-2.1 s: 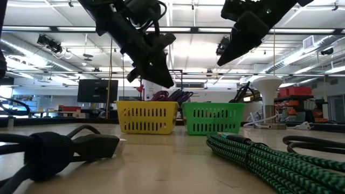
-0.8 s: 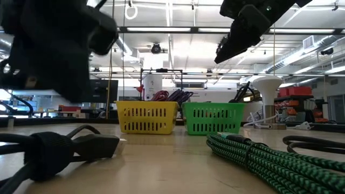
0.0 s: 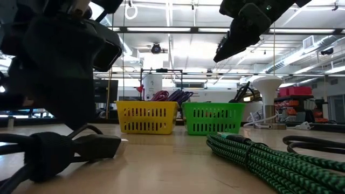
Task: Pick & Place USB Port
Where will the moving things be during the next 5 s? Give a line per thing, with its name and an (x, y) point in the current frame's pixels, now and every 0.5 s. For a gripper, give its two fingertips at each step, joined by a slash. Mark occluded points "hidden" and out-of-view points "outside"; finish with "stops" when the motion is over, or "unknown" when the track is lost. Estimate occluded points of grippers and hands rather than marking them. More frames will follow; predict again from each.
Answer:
black USB cable with velcro strap: (57, 154) (59, 154) (100, 117) (170, 49) (175, 38) (181, 27) (182, 24) (183, 22) (190, 31) (201, 48) (209, 63)
robot's left gripper: (82, 127)/(89, 118) (94, 146)/(100, 138) (154, 104)/(155, 103) (177, 36)/(177, 36) (184, 21)/(184, 21) (181, 13)/(181, 13) outside (186, 0)/(186, 0) (186, 3)/(186, 1) (172, 10)/(173, 5) (150, 30)/(152, 27)
robot's right gripper: (215, 59)/(215, 60) (215, 59)/(215, 60) (215, 59)/(215, 60) (204, 31)/(202, 36) (189, 17)/(189, 22) (188, 17)/(188, 22) (186, 12)/(185, 18) (181, 9)/(180, 15) (182, 23)/(182, 24) (192, 38)/(192, 39) (206, 62)/(206, 63)

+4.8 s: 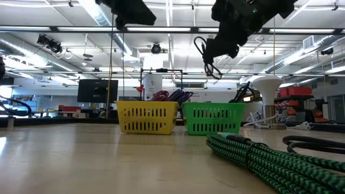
black USB cable with velcro strap: (208, 58) (211, 71) (214, 85) (217, 99) (219, 111) stops
black coiled USB cable: (321, 147) (321, 147) (321, 147) (321, 147) (321, 147) (321, 147) (321, 147) (321, 147) (321, 147) (321, 145) (298, 94)
robot's left gripper: (155, 23)/(156, 19) (149, 32)/(150, 29) (147, 35)/(149, 32) (147, 35)/(149, 31) (147, 35)/(149, 31) (147, 34)/(148, 30) (147, 37)/(149, 33) (148, 37)/(149, 33) (147, 34)/(148, 29) stops
robot's right gripper: (204, 55)/(204, 56) (206, 68)/(206, 69) (214, 82)/(215, 83) (214, 80)/(216, 88) (207, 72)/(209, 80) (228, 48)/(222, 63) outside/(338, 3) outside outside outside (311, 98)/(309, 99)

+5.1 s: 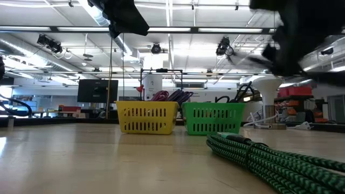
black coiled USB cable: (287, 69) (206, 25) (216, 30) (214, 48) (203, 67) (194, 81) (182, 94) stops
robot's right gripper: (280, 70)/(279, 71) (200, 24)/(201, 24) (212, 27)/(213, 27) (213, 43)/(214, 44) (198, 67)/(198, 67) (197, 78)/(198, 79) (196, 77)/(200, 84) (192, 37)/(192, 48) (218, 7)/(210, 17) (255, 83)/(236, 86) (277, 96)/(238, 98)

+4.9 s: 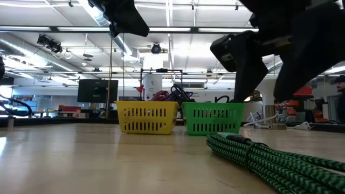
green braided USB cable: (278, 163) (276, 163) (275, 163) (278, 164) (261, 157) (261, 160) (231, 110) (201, 59) (171, 9) (170, 25) (174, 33)
robot's left gripper: (147, 35)/(148, 31) (148, 34)/(149, 30) (148, 34)/(149, 31) (148, 34)/(149, 30) (148, 34)/(149, 30) (148, 34)/(149, 30) (148, 34)/(149, 30) (148, 34)/(149, 30) (148, 28)/(150, 22) (151, 36)/(152, 27) (161, 36)/(162, 26)
robot's right gripper: (277, 96)/(240, 98) (273, 136)/(230, 128) (257, 132)/(216, 123) (241, 139)/(204, 126) (206, 135)/(192, 123) (227, 139)/(209, 129) (229, 141)/(227, 140) (216, 91)/(216, 91) (205, 22)/(205, 22) (198, 30)/(198, 30) (202, 34)/(202, 34)

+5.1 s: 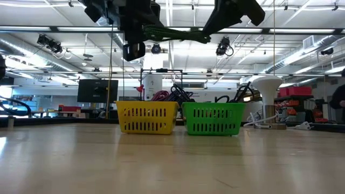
green braided USB cable: (175, 34) (172, 31) (169, 36) (167, 46) (160, 63) (155, 79) (153, 96) stops
robot's left gripper: (161, 37)/(162, 27) (161, 35)/(162, 25) (162, 36)/(163, 26) (162, 41)/(162, 40) (148, 66)/(148, 65) (140, 89)/(140, 88) (138, 102)/(140, 100) (146, 95)/(153, 87) (139, 63)/(141, 53) (113, 21)/(109, 13) (87, 15)/(83, 7)
robot's right gripper: (203, 35)/(203, 35) (198, 32)/(198, 32) (194, 29)/(194, 29) (193, 30)/(193, 30) (202, 38)/(201, 35) (217, 40)/(217, 36) (221, 40)/(220, 37) (221, 40)/(220, 37) (226, 42)/(225, 40) (254, 20)/(252, 23) (272, 14)/(271, 16)

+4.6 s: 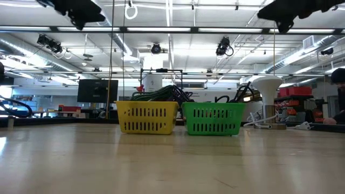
robot's left gripper: (106, 19)/(102, 12) (85, 17)/(81, 10) (90, 48)/(88, 44) (93, 51)/(92, 47) (92, 32)/(89, 27) (91, 34)/(88, 29) (91, 36)/(88, 30) (94, 42)/(91, 38) (94, 47)/(91, 42) (86, 39)/(76, 32) (83, 37)/(72, 30)
robot's right gripper: (259, 14)/(257, 16) (272, 20)/(271, 22) (264, 52)/(264, 53) (259, 48)/(259, 48) (271, 30)/(271, 30) (271, 46)/(271, 46) stops

